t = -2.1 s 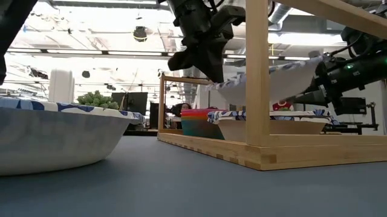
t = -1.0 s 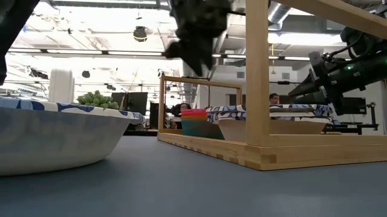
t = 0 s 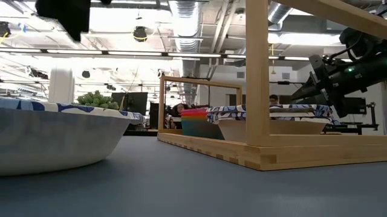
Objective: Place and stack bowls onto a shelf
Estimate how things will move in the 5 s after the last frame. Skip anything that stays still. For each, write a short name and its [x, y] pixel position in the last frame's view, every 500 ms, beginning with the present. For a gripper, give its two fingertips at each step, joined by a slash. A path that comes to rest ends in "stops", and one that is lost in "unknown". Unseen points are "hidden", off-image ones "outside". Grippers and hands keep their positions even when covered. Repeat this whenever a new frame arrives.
white paper bowl with blue patterned rim: [42, 135] [42, 135] [42, 135] [95, 101] [148, 67] [198, 43] [238, 59] [261, 75] [258, 91] [256, 105] [262, 108]
robot's left gripper: [81, 38]/[87, 30] [43, 98]/[50, 87] [15, 127]/[19, 118] outside [90, 81]/[90, 81] [171, 49]/[171, 49] [222, 66]/[222, 66] [222, 76]/[228, 71] [218, 76]/[230, 62] [197, 66]/[208, 54] [213, 59]/[214, 59]

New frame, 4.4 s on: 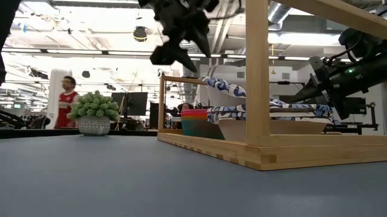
white paper bowl with blue patterned rim: [255, 104] [261, 107] [266, 110] [272, 113] stops
robot's left gripper: [198, 72]/[210, 58] [214, 55]/[215, 55] [210, 83]/[210, 83] [212, 86]/[212, 86] outside outside outside [94, 24]/[94, 24] [100, 52]/[100, 52] [103, 59]/[103, 59] [103, 59]/[103, 59]
robot's right gripper: [291, 97]/[297, 105] [292, 98]/[297, 106] [292, 98]/[297, 106] [291, 97]/[297, 105] [286, 44]/[286, 54] [304, 4]/[299, 16] [310, 23]/[304, 34] [309, 28]/[302, 39] [306, 45]/[300, 55] [305, 54]/[299, 62] [304, 55]/[299, 63]

